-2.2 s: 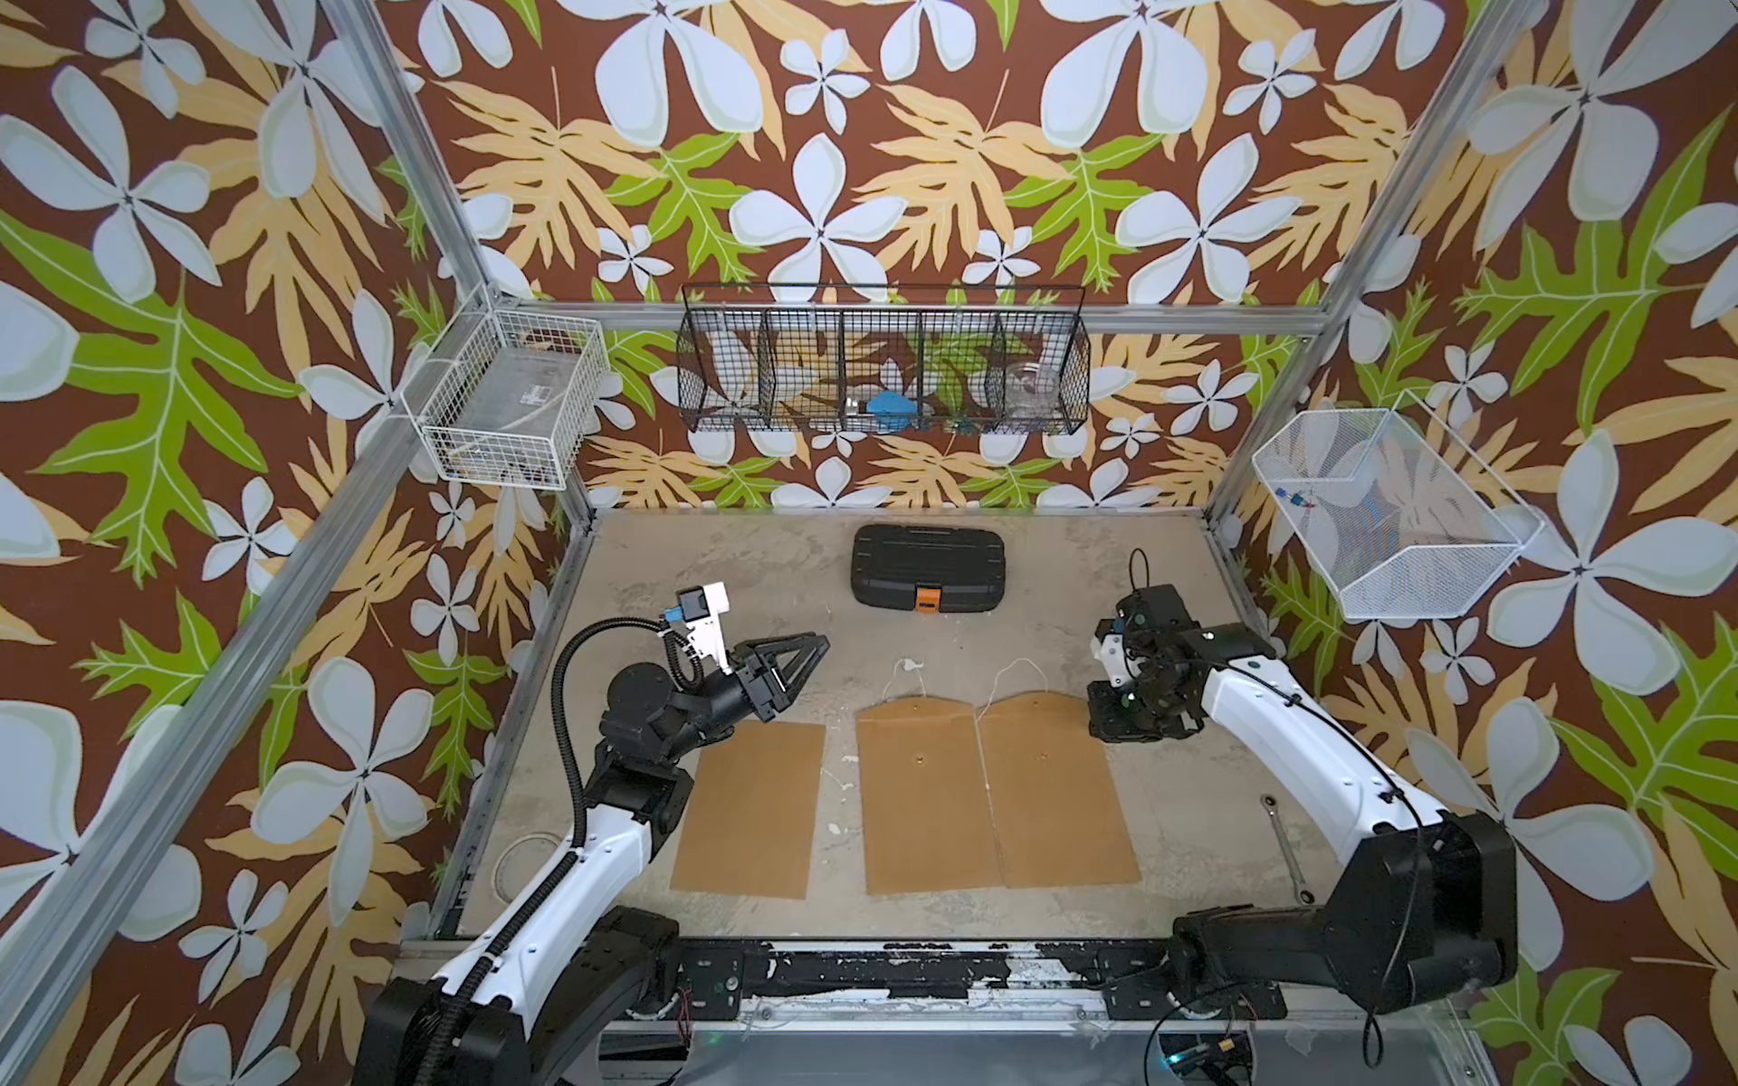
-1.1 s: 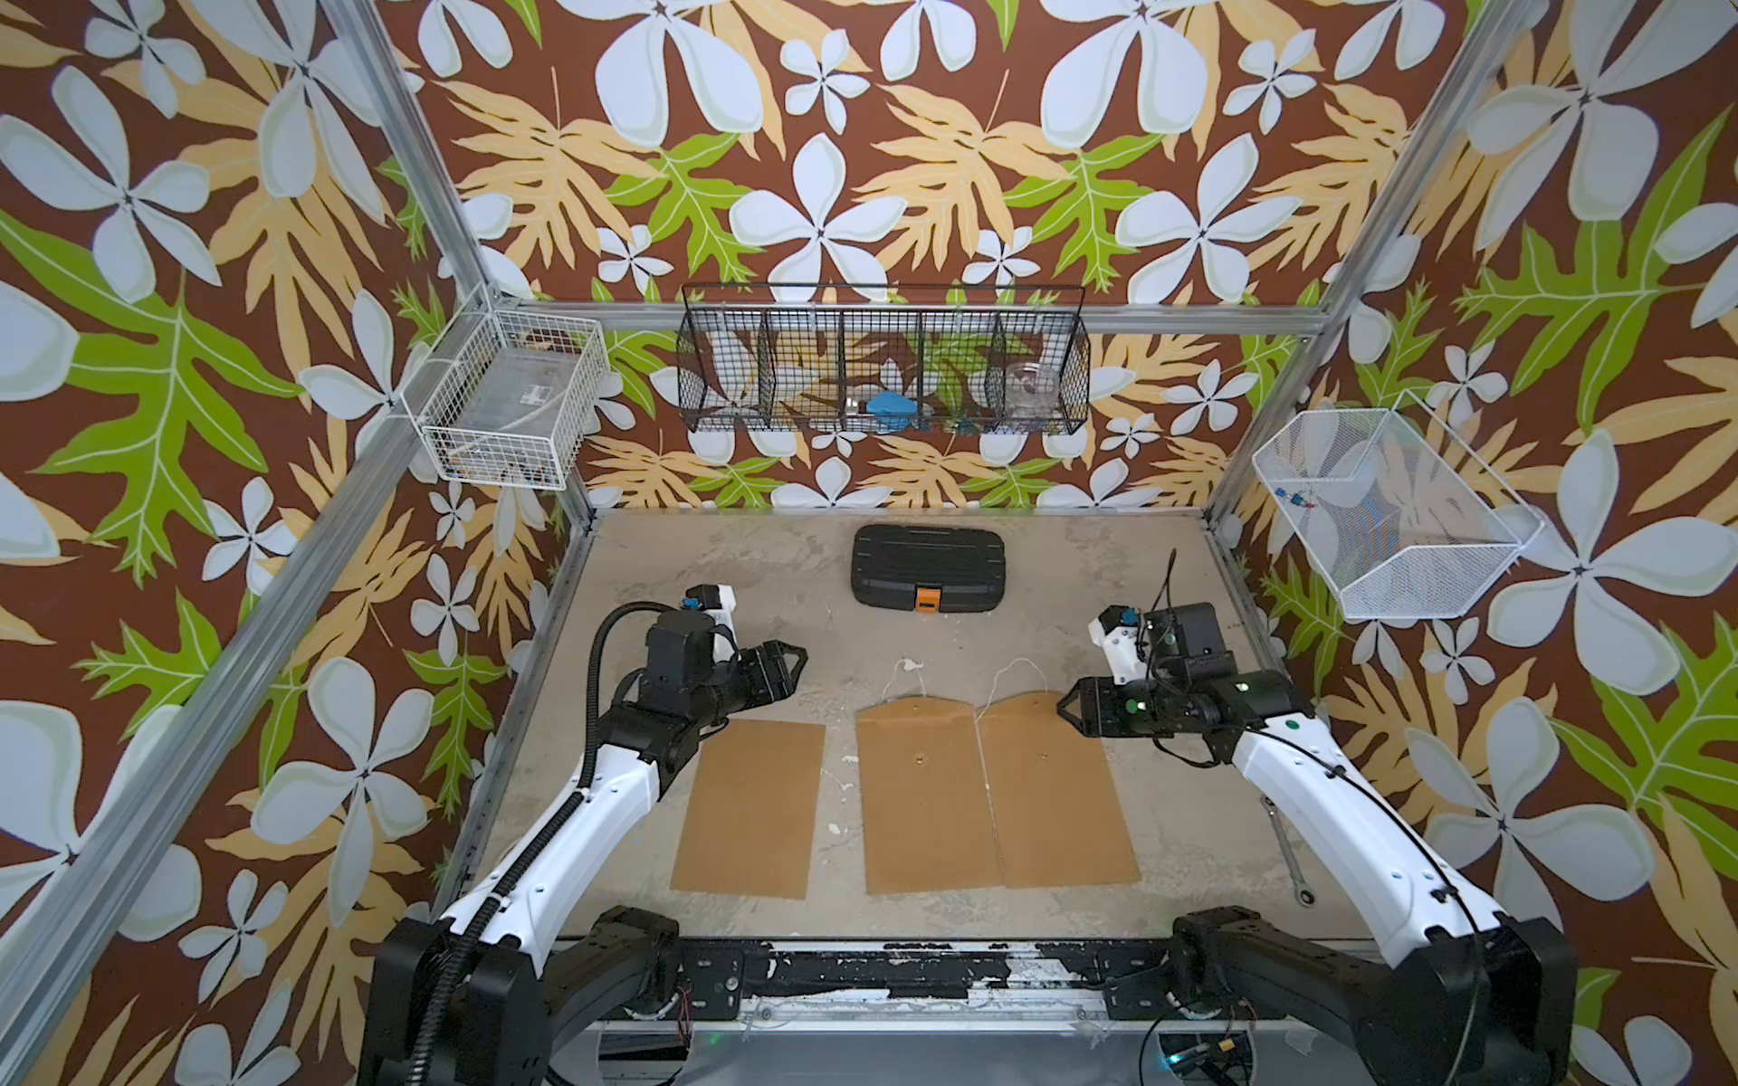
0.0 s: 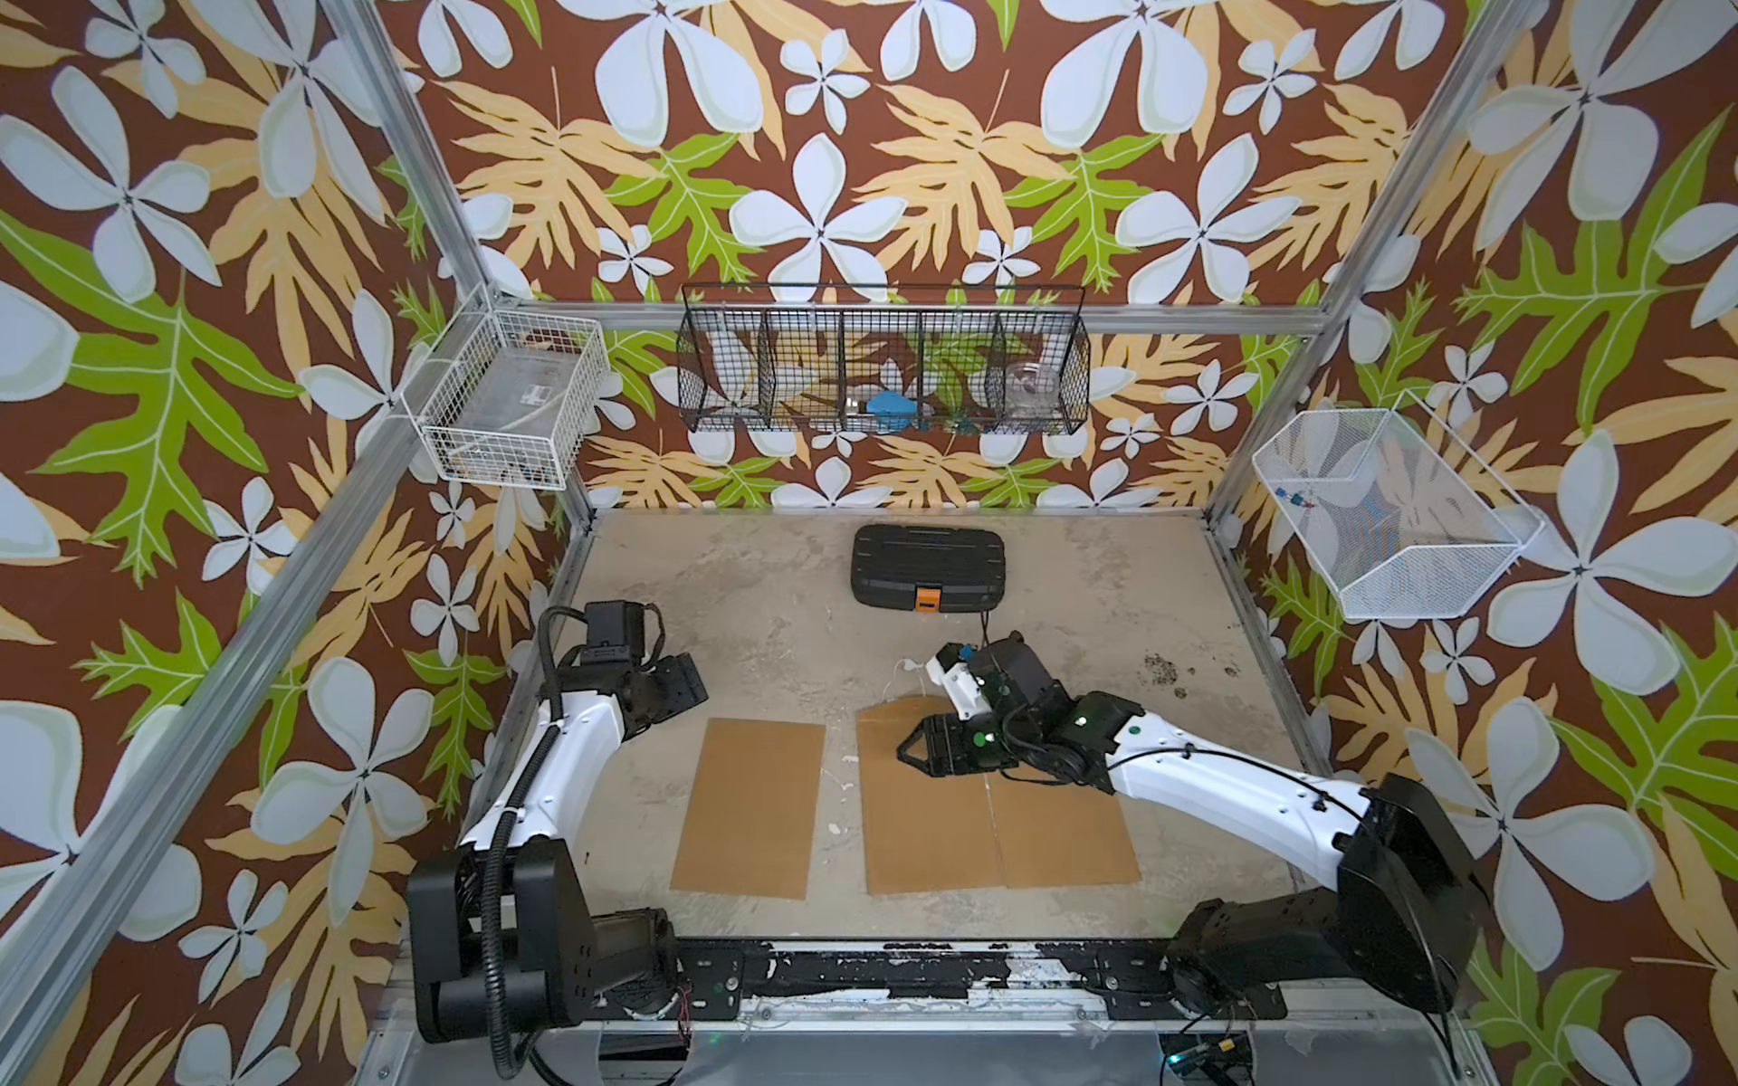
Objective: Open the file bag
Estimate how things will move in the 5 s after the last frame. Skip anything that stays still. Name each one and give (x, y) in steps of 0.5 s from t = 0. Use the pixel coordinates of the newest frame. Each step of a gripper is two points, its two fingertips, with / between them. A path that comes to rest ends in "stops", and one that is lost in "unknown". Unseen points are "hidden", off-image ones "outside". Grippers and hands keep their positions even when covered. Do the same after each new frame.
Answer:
brown paper file bag: (752, 806) (752, 806) (752, 806) (751, 806) (744, 805) (742, 797) (765, 759) (839, 693) (871, 679) (864, 676) (858, 671)
robot's left gripper: (647, 713)/(699, 687) (669, 726)/(718, 703) (680, 739)/(725, 718) (694, 743)/(732, 727) (702, 740)/(733, 727) (700, 739)/(740, 722) (680, 617)/(731, 596) (710, 603)/(761, 584) (766, 624)/(804, 617) (803, 626)/(828, 627) (822, 620)/(826, 621)
robot's right gripper: (899, 754)/(929, 752) (837, 772)/(867, 771) (813, 780)/(842, 780) (791, 777)/(818, 778) (777, 767)/(802, 769) (779, 757)/(780, 758) (782, 719)/(783, 719) (874, 658)/(875, 657) (909, 652)/(910, 651) (903, 645)/(904, 645) (903, 634)/(903, 633)

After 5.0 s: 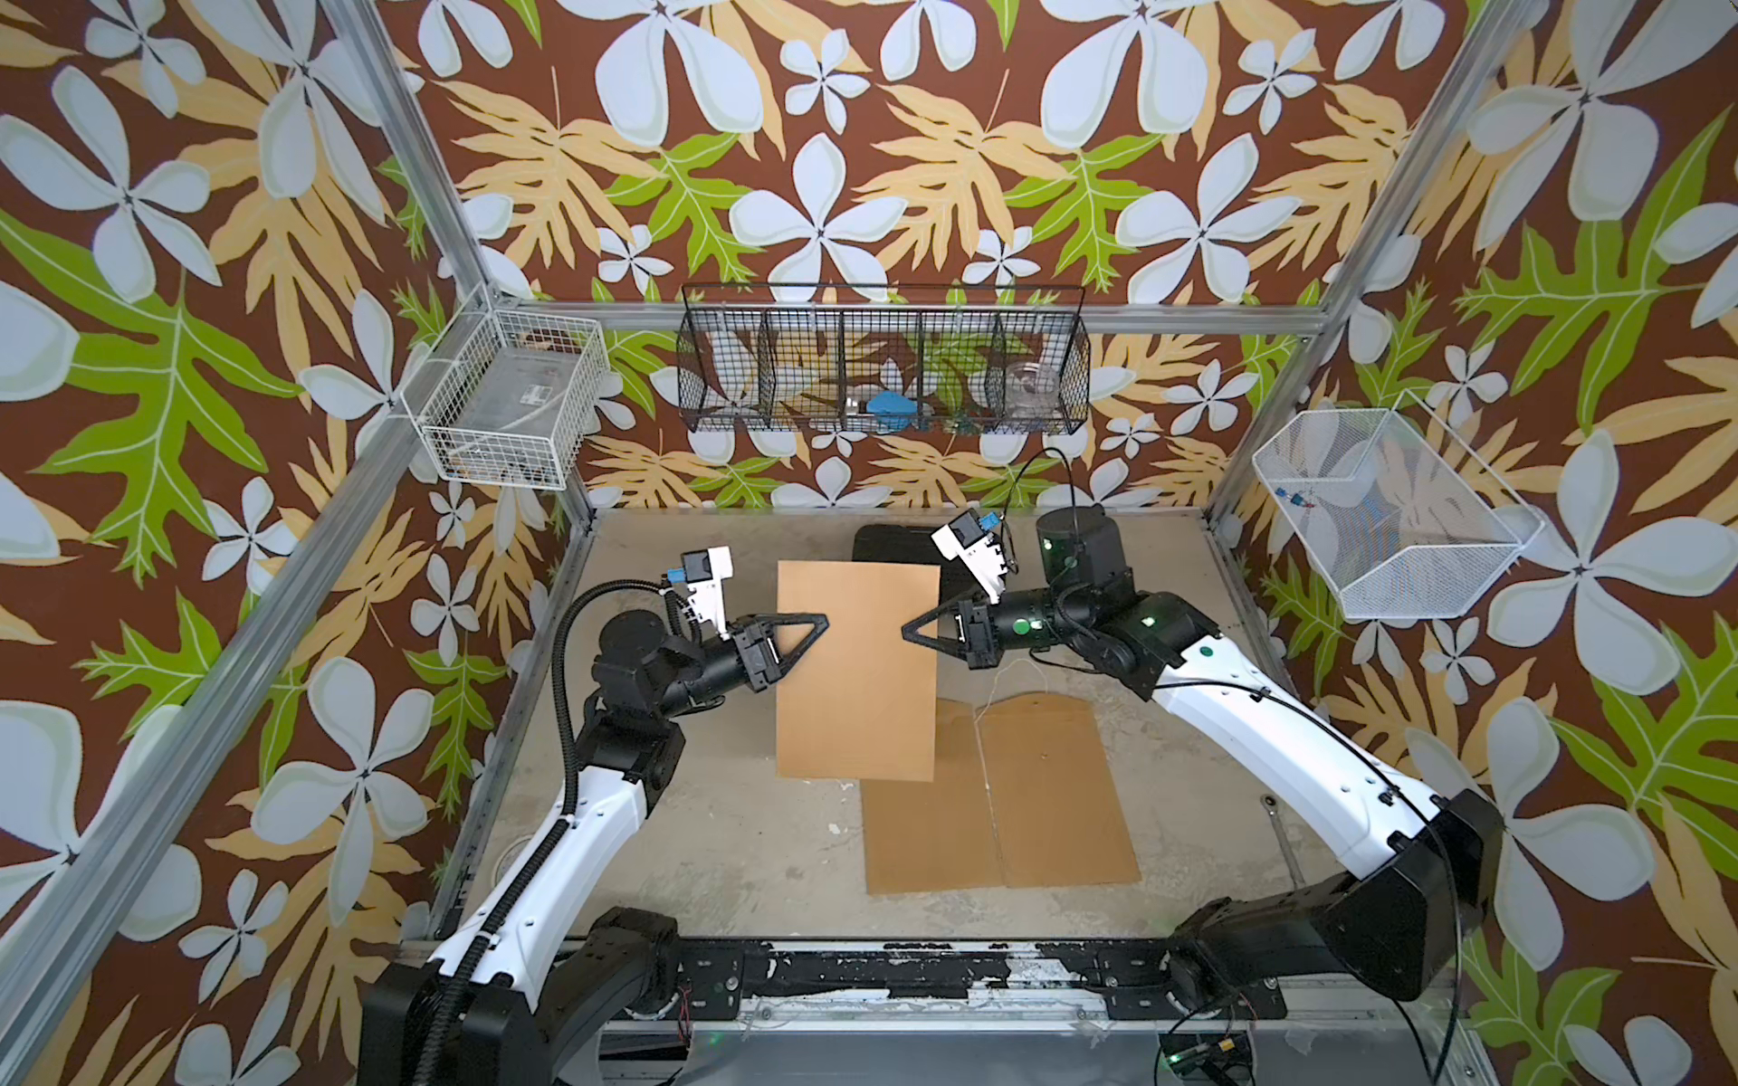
brown paper file bag: (858, 671) (858, 656) (855, 627) (855, 626) (860, 620) (878, 624) (876, 624) (874, 619) stops
robot's left gripper: (822, 620)/(826, 621) (821, 604)/(822, 604) (813, 582)/(814, 582) (810, 581)/(811, 581) (800, 586)/(813, 583) (764, 586)/(806, 571) (811, 580)/(874, 568) (837, 577)/(900, 567) (852, 571)/(888, 565) (862, 566)/(873, 564) (857, 557)/(860, 557)
robot's right gripper: (903, 634)/(903, 633) (907, 653)/(913, 646) (922, 690)/(928, 684) (915, 692)/(919, 690) (922, 683)/(922, 682) (923, 694)/(924, 693) (897, 695)/(898, 694) (898, 686)/(899, 685) (897, 683)/(899, 682) (883, 684)/(896, 678) (869, 703)/(898, 688)

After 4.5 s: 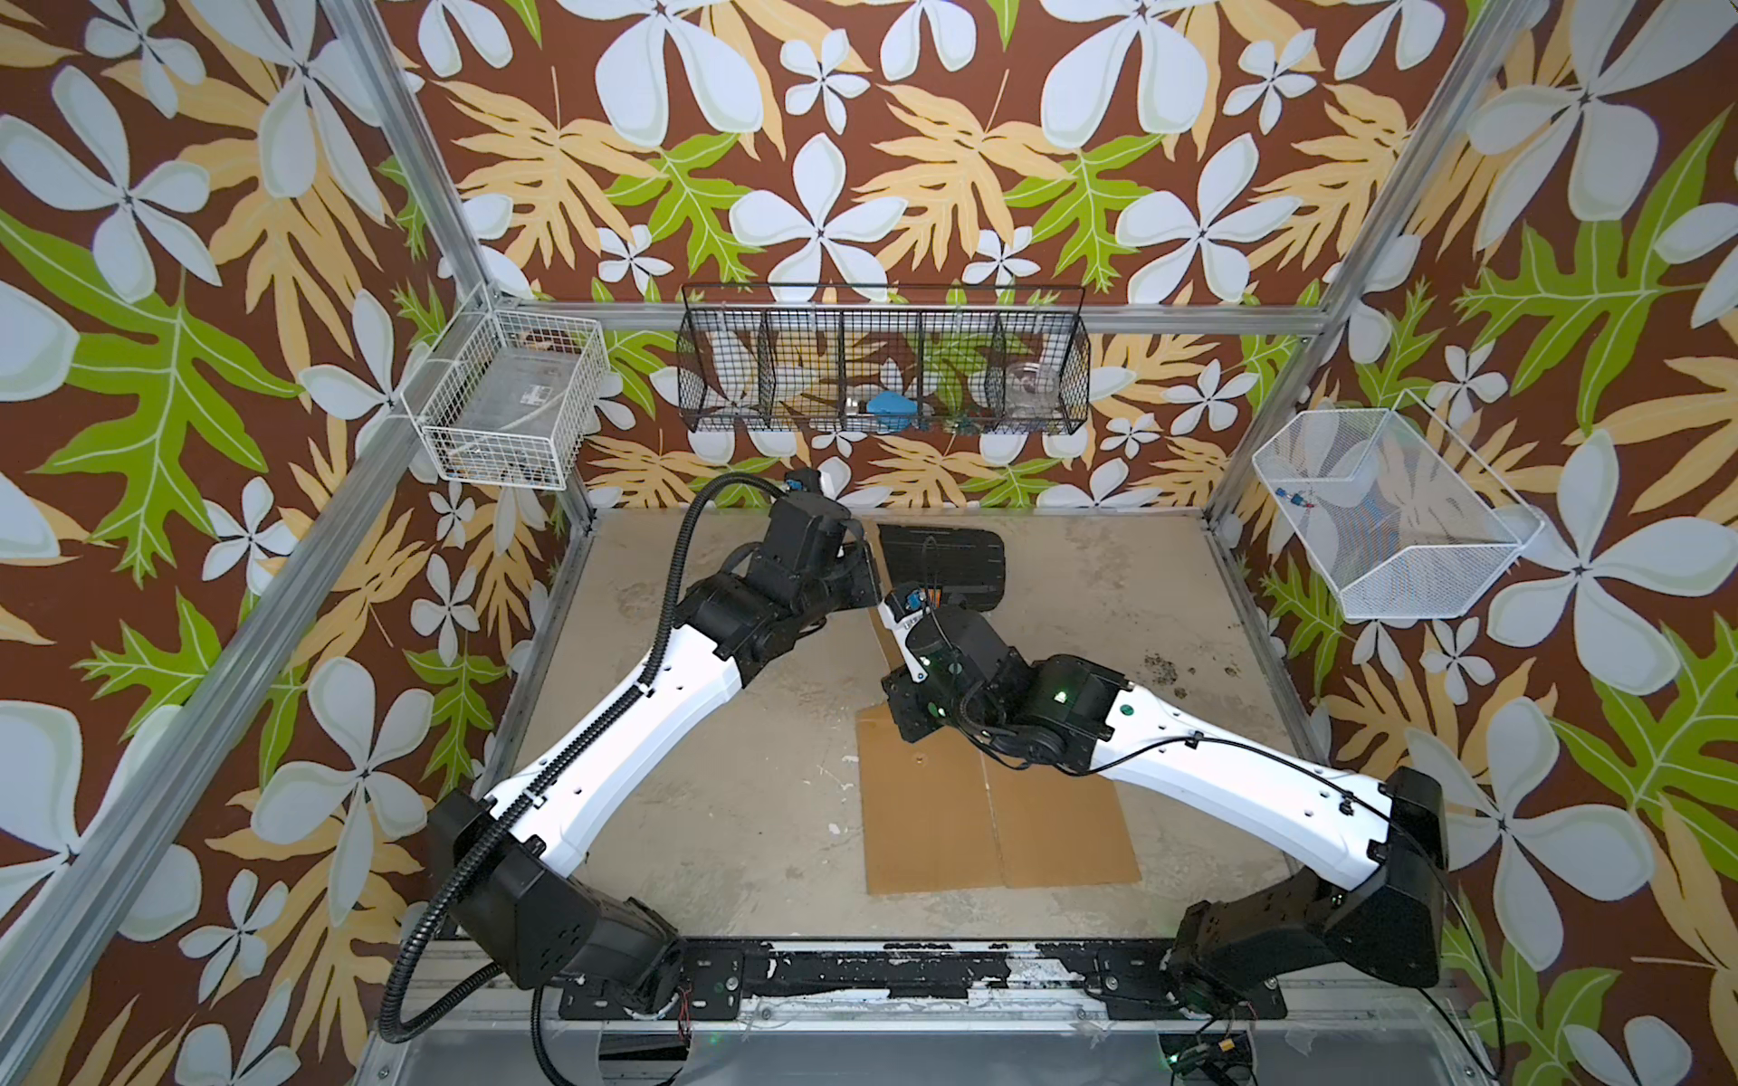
brown paper file bag: (880, 614) (872, 606) (874, 607) (915, 640) (936, 666) (944, 677) (945, 679) (944, 679) (939, 673) (920, 647) (907, 640)
robot's left gripper: (862, 566)/(873, 564) (857, 557)/(860, 557) (841, 566)/(844, 566) (879, 594)/(881, 594) (898, 620)/(899, 621) (902, 629)/(903, 629) (903, 620)/(907, 621) (907, 613)/(911, 614) (911, 611)/(912, 611) (891, 588)/(892, 588) (859, 578)/(860, 578)
robot's right gripper: (883, 684)/(896, 678) (869, 703)/(898, 688) (930, 676)/(961, 666) (996, 635)/(1018, 636) (988, 629)/(1004, 625) (985, 624)/(992, 620) (988, 626)/(988, 625) (985, 622)/(985, 622) (984, 622)/(984, 621) (1012, 621)/(1024, 616) (1008, 632)/(1024, 628)

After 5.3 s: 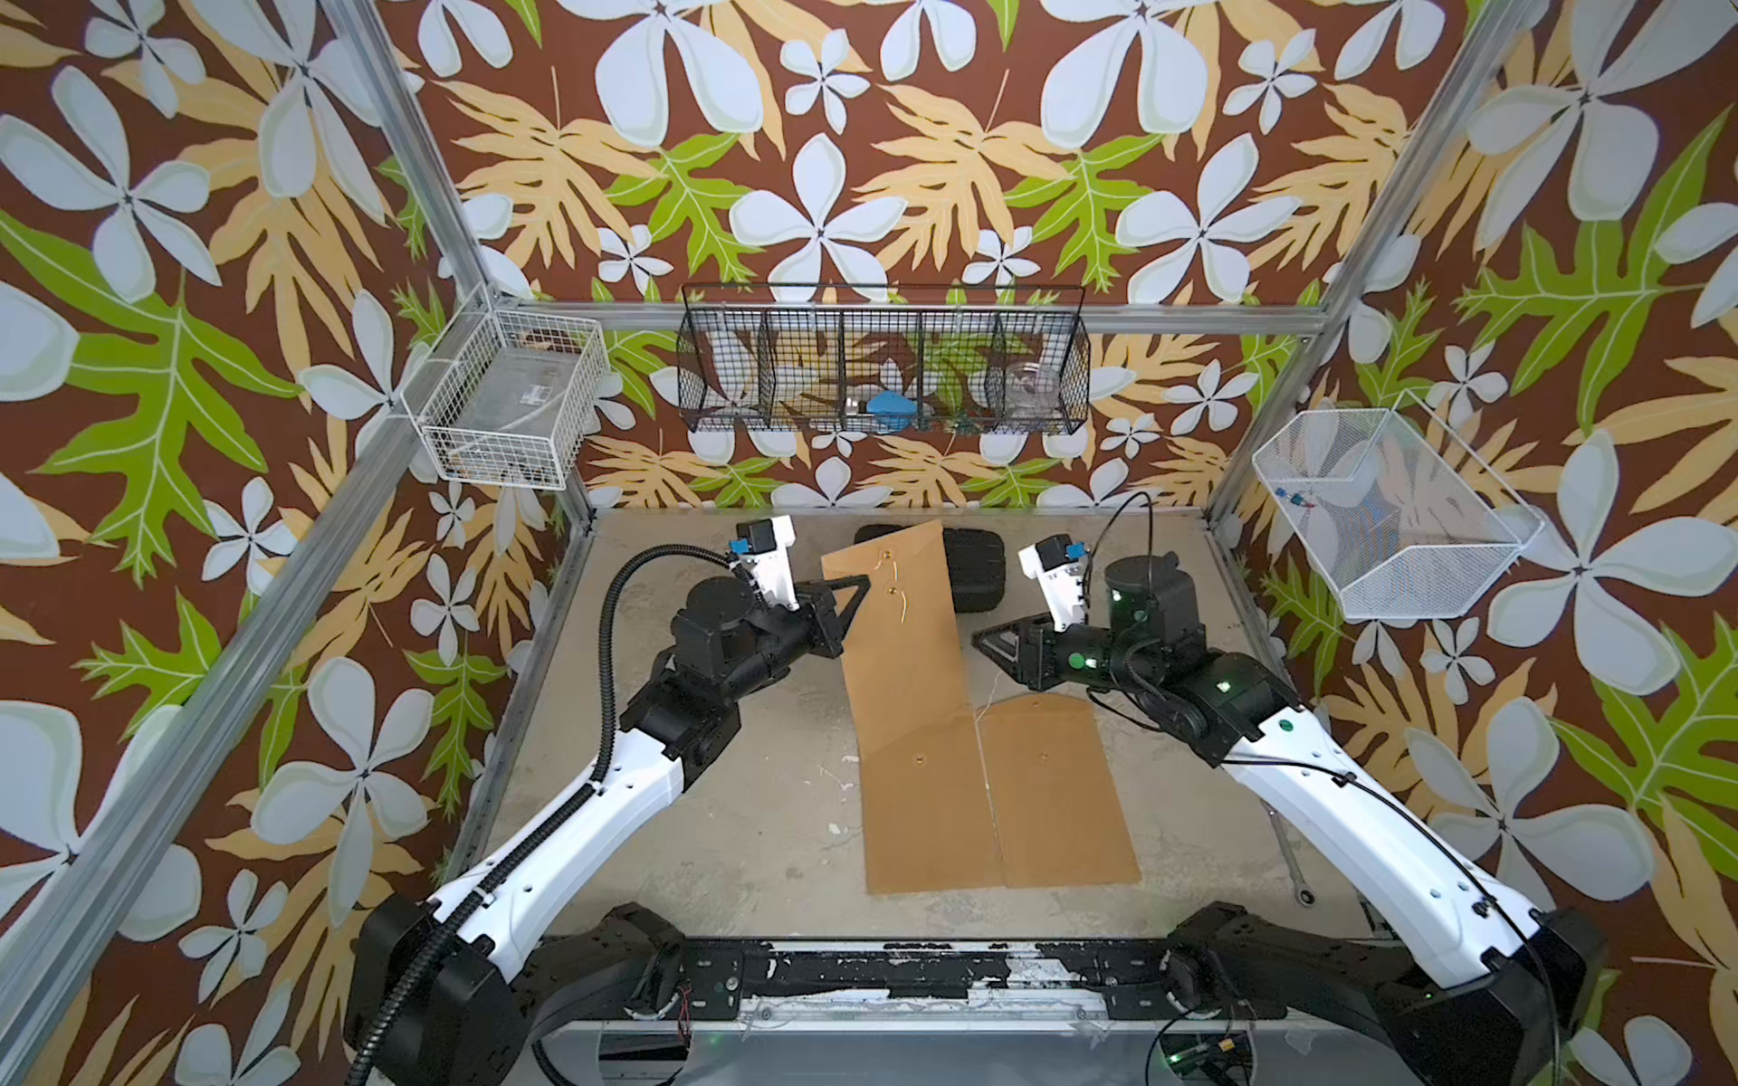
robot's left gripper: (865, 581)/(867, 581) (878, 586)/(880, 586) (884, 589)/(886, 589) (887, 592)/(889, 593) (889, 595)/(890, 595) stops
robot's right gripper: (973, 638)/(986, 635) (944, 632)/(955, 629) (926, 628)/(933, 627) (916, 630)/(924, 629) (913, 631)/(921, 629) (912, 630)/(916, 630) (919, 628)/(919, 628) (929, 619)/(929, 619) (931, 606)/(932, 606) stops

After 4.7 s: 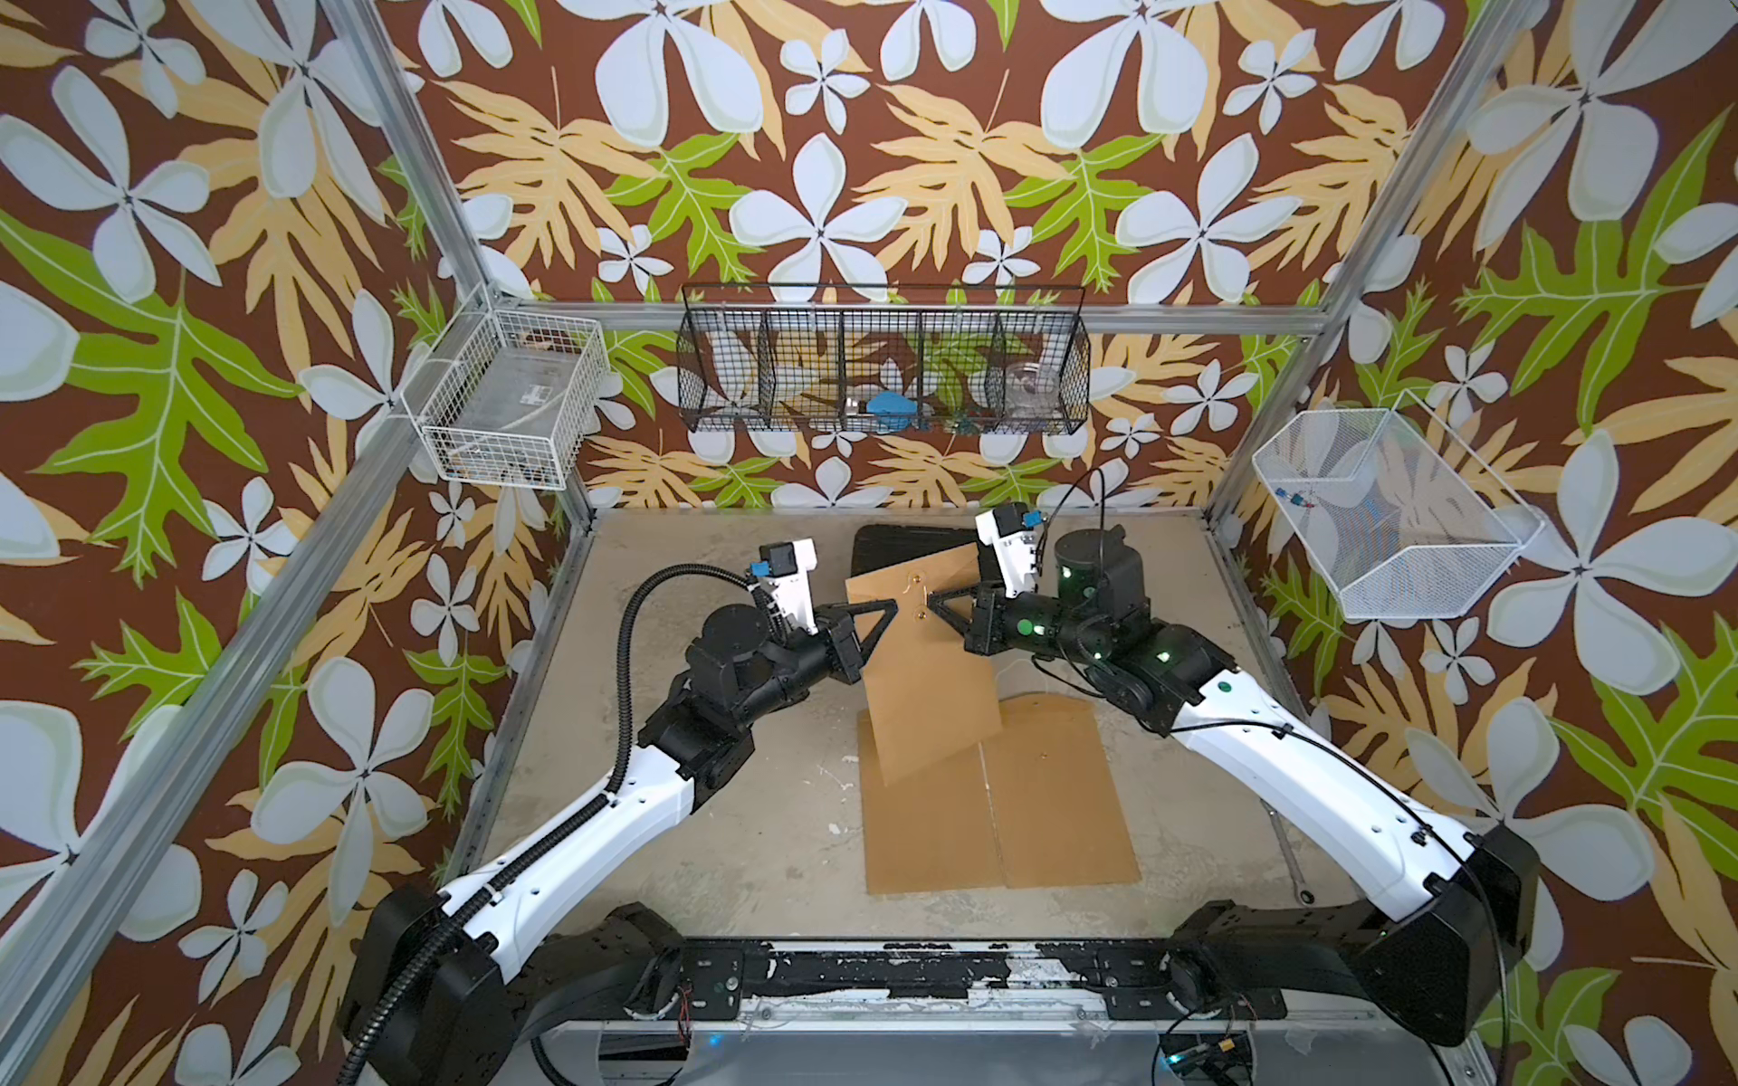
robot's right gripper: (929, 601)/(930, 601) (923, 599)/(924, 599) (906, 602)/(906, 602) (903, 608)/(904, 608) (917, 627)/(918, 626) (927, 640)/(928, 640) (940, 639)/(941, 639) (956, 637)/(956, 637) (965, 622)/(966, 622) (974, 609)/(975, 609) (971, 592)/(972, 592)

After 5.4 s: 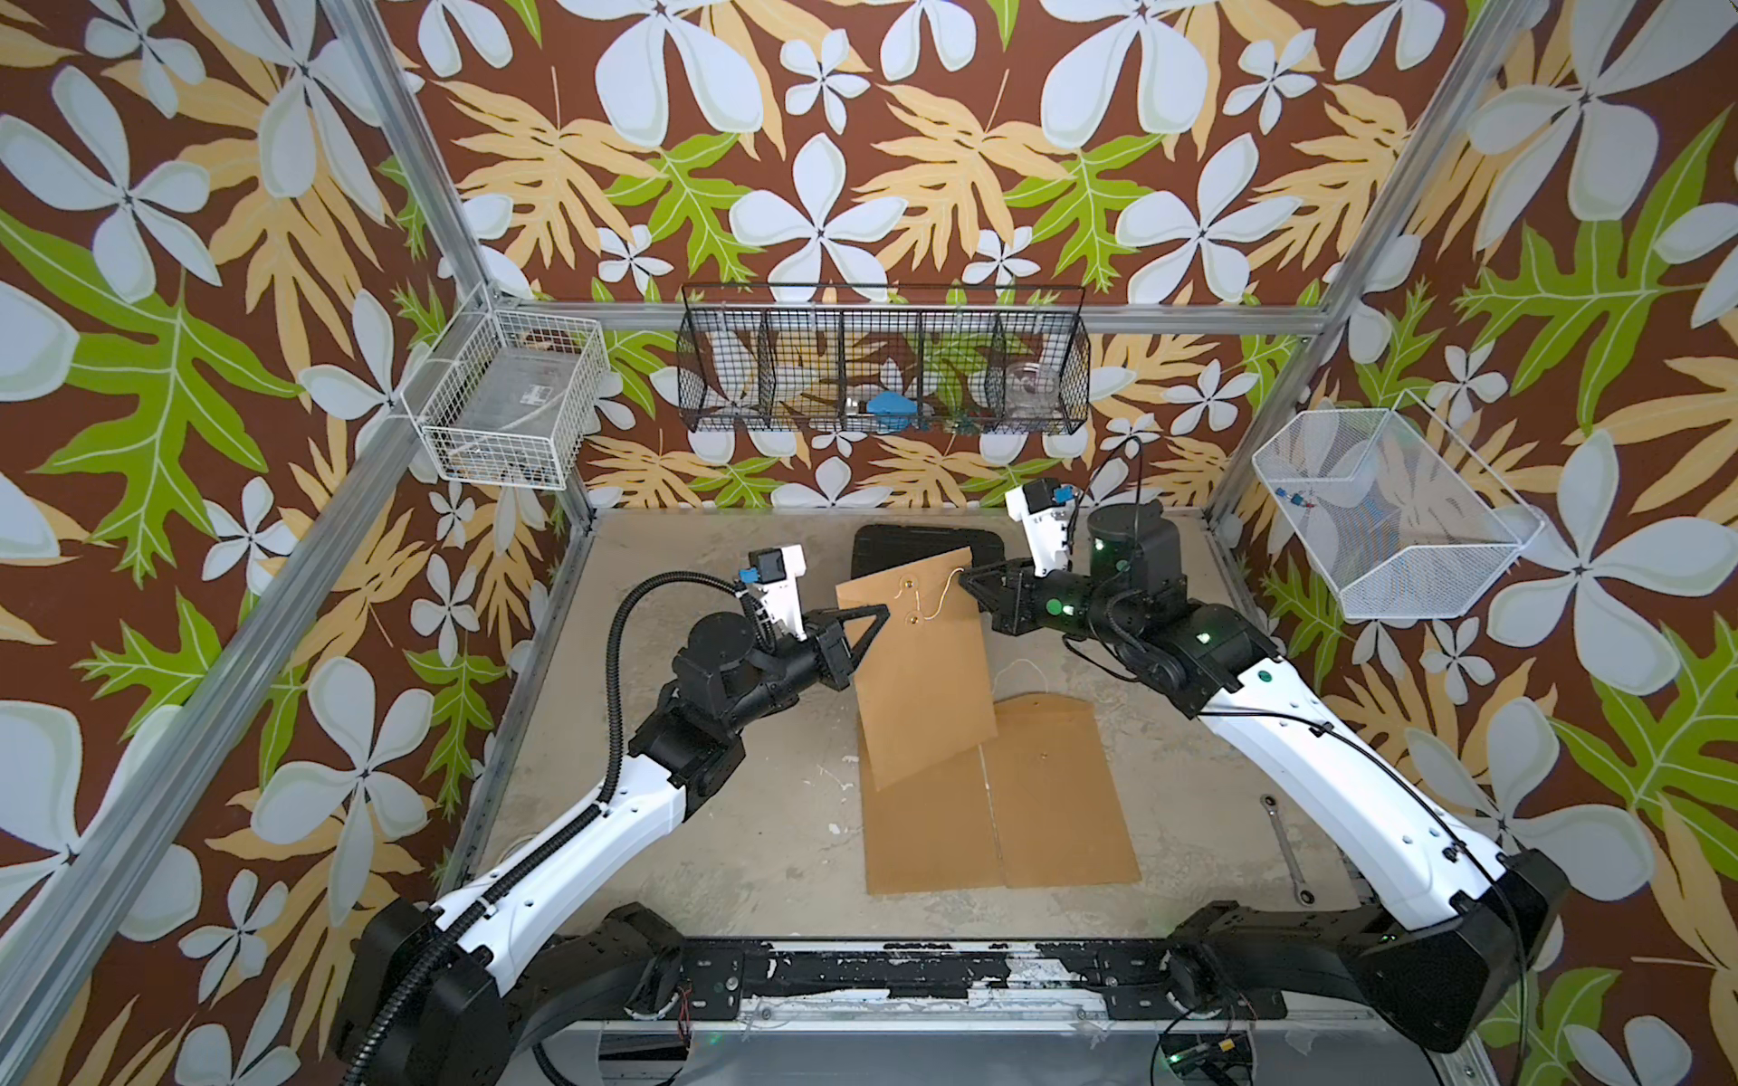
brown paper file bag: (918, 665) (918, 671) (923, 673) (923, 671) (923, 671) (923, 661) (919, 649) (914, 640) (908, 633) stops
robot's left gripper: (884, 610)/(886, 610) (886, 613)/(888, 613) (889, 615)/(890, 615) (889, 614)/(890, 614) (889, 614)/(890, 614) (887, 603)/(888, 603) (882, 593)/(884, 593) (880, 583)/(882, 584) (874, 579)/(875, 579) stops
robot's right gripper: (960, 578)/(961, 578) (933, 576)/(934, 576) (908, 574)/(909, 574) (877, 578)/(878, 578) (862, 579)/(863, 578) (889, 598)/(890, 598) (910, 632)/(910, 631) (920, 650)/(921, 649) (929, 658)/(930, 658) (943, 660)/(944, 660) (957, 657)/(958, 657)

